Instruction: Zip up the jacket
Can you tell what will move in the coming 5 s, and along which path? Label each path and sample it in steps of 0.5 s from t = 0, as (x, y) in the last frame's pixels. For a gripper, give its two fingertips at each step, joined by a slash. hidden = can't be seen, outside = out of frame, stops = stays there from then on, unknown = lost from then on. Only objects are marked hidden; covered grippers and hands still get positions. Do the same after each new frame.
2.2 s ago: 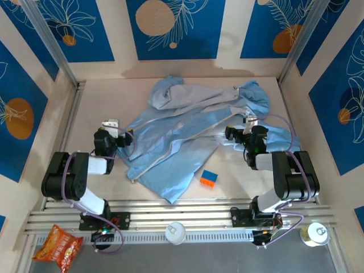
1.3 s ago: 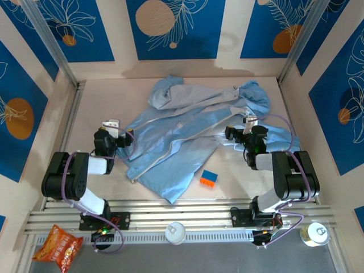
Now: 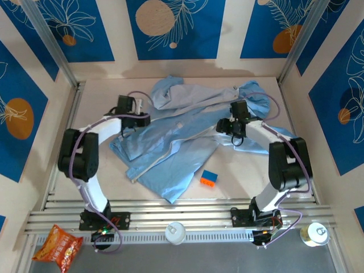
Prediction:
light blue zip-up jacket: (196, 132) (177, 133) (161, 134) (160, 134) (158, 134) (155, 135) (154, 135) (155, 133) (156, 129) stops
blue and orange toy block: (209, 178) (209, 178) (209, 178) (210, 178) (211, 177) (211, 177) (211, 177) (213, 177) (216, 175) stops
robot's left gripper: (143, 120)/(149, 120) (132, 148)/(139, 145) (132, 157)/(139, 154) (138, 115)/(146, 113) (133, 105)/(140, 101) (109, 119)/(115, 114) (102, 104)/(109, 98) (133, 153)/(141, 150) (154, 149)/(162, 147) (140, 132)/(150, 129) (112, 172)/(121, 165)
robot's right gripper: (220, 128)/(231, 131) (197, 117)/(207, 119) (163, 107)/(174, 107) (197, 102)/(208, 105) (208, 110)/(218, 113) (223, 100)/(231, 104) (205, 94)/(217, 96) (172, 140)/(182, 139) (174, 124)/(183, 123) (182, 116)/(191, 116) (171, 129)/(180, 128)

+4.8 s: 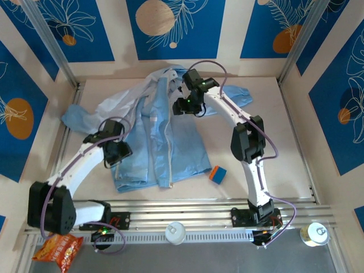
robot's left gripper: (118, 158)/(127, 153) (113, 176)/(120, 170) (118, 172)/(119, 171) (114, 182)/(120, 175) (119, 169)/(119, 169) (119, 164)/(123, 162) (121, 168)/(127, 164) (118, 165)/(125, 161) (124, 156)/(125, 155) (161, 164)/(162, 164) (165, 160)/(168, 161)
robot's right gripper: (176, 114)/(186, 113) (166, 148)/(175, 147) (167, 153)/(175, 152) (168, 155)/(176, 154) (168, 155)/(176, 154) (169, 155)/(176, 154) (169, 155)/(177, 154) (169, 155)/(177, 154) (169, 154)/(177, 153) (175, 149)/(183, 149) (182, 142)/(189, 143)

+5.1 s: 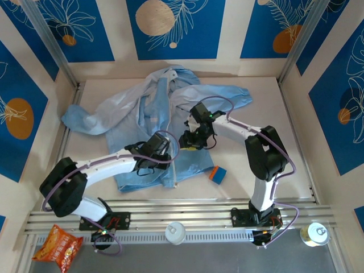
robot's left gripper: (163, 160)/(167, 161) (158, 160)/(159, 160) (156, 159)/(156, 159) (154, 159)/(155, 159) (147, 164)/(147, 164) (147, 165)/(147, 165) (146, 164)/(147, 164) (143, 165)/(144, 165) (138, 167)/(139, 167) (139, 155)/(139, 155) (162, 149)/(162, 150)
robot's right gripper: (181, 148)/(187, 149) (172, 162)/(179, 163) (174, 161)/(174, 161) (198, 119)/(198, 119) (174, 141)/(180, 142) (175, 169)/(182, 168) (195, 141)/(196, 141) (183, 134)/(184, 134) (165, 145)/(171, 147) (171, 145)/(175, 146) (183, 143)/(186, 145)

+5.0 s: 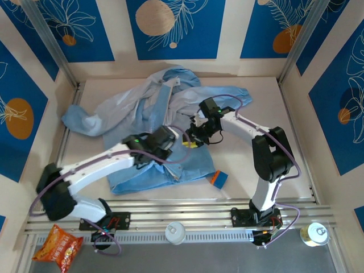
robot's left gripper: (161, 149)/(161, 149) (168, 155)/(177, 163) (152, 161)/(159, 161) (148, 165)/(153, 164) (145, 167)/(151, 165) (139, 163)/(148, 160) (144, 154)/(149, 149) (147, 151)/(150, 147) (149, 152)/(151, 149) (148, 155)/(150, 151) (148, 154)/(149, 152)
robot's right gripper: (183, 143)/(186, 145) (184, 143)/(189, 146) (168, 138)/(173, 142) (157, 150)/(163, 153) (158, 153)/(161, 154) (157, 152)/(157, 152) (150, 138)/(150, 138) (148, 142)/(148, 142) (147, 141)/(147, 141) (147, 142)/(147, 142) (143, 147)/(144, 147)

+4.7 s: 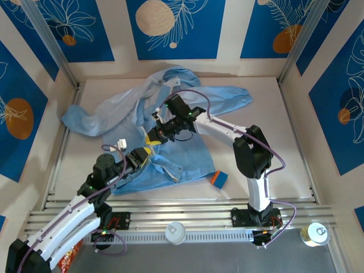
robot's left gripper: (148, 154)/(150, 150) (148, 154)/(148, 154) (142, 158)/(142, 158) (142, 158)/(142, 157) (144, 167)/(144, 167) (146, 168)/(146, 168) (147, 166)/(147, 166) (151, 161)/(152, 160) (153, 162)/(153, 162) (153, 165)/(153, 165) (151, 165)/(151, 165)
robot's right gripper: (146, 143)/(147, 143) (143, 147)/(143, 147) (155, 145)/(161, 147) (169, 161)/(176, 160) (164, 173)/(171, 170) (162, 174)/(165, 172) (172, 148)/(172, 148) (170, 146)/(172, 145) (168, 154)/(174, 152) (165, 155)/(168, 148) (168, 161)/(170, 154)

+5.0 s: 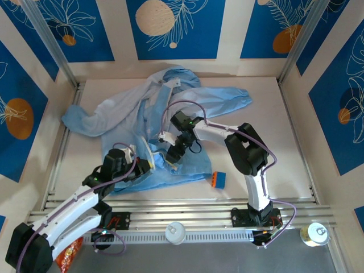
robot's left gripper: (151, 165)/(151, 165) (151, 164)/(151, 164) (154, 146)/(154, 146) (155, 137)/(155, 137) (156, 137)/(156, 137) (157, 137)/(157, 137) (154, 135)/(154, 135) (155, 136)/(156, 136) stops
robot's right gripper: (168, 161)/(170, 154) (169, 155)/(169, 155) (163, 139)/(163, 139) (164, 131)/(164, 131) (163, 129)/(163, 129) stops

